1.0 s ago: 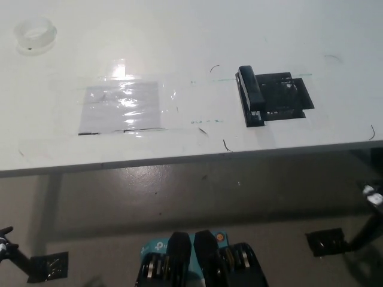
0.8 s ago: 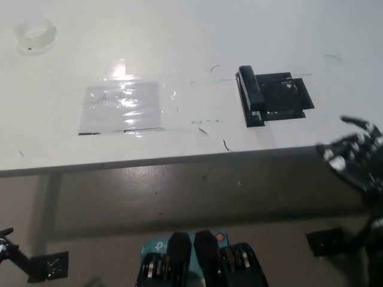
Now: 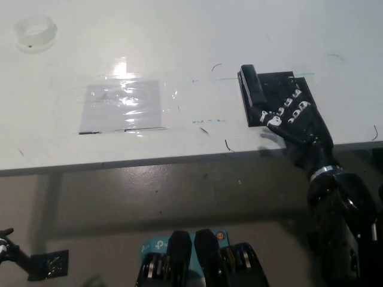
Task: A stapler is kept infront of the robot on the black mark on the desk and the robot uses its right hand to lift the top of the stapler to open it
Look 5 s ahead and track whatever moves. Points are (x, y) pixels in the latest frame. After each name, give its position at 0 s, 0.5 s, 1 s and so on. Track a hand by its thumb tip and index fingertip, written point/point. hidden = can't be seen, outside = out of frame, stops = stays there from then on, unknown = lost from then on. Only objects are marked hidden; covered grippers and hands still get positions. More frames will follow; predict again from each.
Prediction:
black stapler: (251, 96) (251, 96) (251, 96) (251, 96) (251, 96) (251, 96) (250, 95) (248, 89) (248, 79) (246, 71) (245, 68)
right robot hand: (252, 109)/(265, 104) (267, 109)/(291, 103) (268, 91)/(284, 96) (274, 92)/(284, 101) (272, 94)/(279, 105) (268, 89)/(276, 100) (263, 77)/(271, 89) (256, 51)/(264, 66) (247, 17)/(257, 37) (235, 0)/(254, 26) (229, 0)/(246, 17)
left robot hand: (18, 247)/(13, 230) (18, 247)/(13, 230) (18, 246)/(13, 228) (19, 246)/(14, 229) (19, 247)/(14, 230) (17, 262)/(12, 237) (17, 276)/(12, 244) (19, 279)/(14, 247) (20, 280)/(15, 253) (22, 279)/(14, 263) (21, 283)/(13, 267)

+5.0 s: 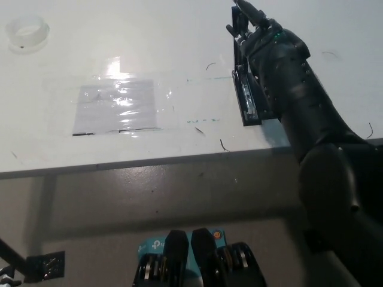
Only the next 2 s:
black stapler: (245, 68) (251, 77) (256, 96) (251, 96) (249, 96)
right robot hand: (229, 0)/(246, 17) (260, 35)/(284, 43) (263, 83)/(288, 87) (294, 112)/(313, 102) outside
left robot hand: (21, 283)/(13, 267) (22, 282)/(16, 265) (24, 279)/(18, 263) (22, 272)/(13, 258) (7, 277)/(7, 262)

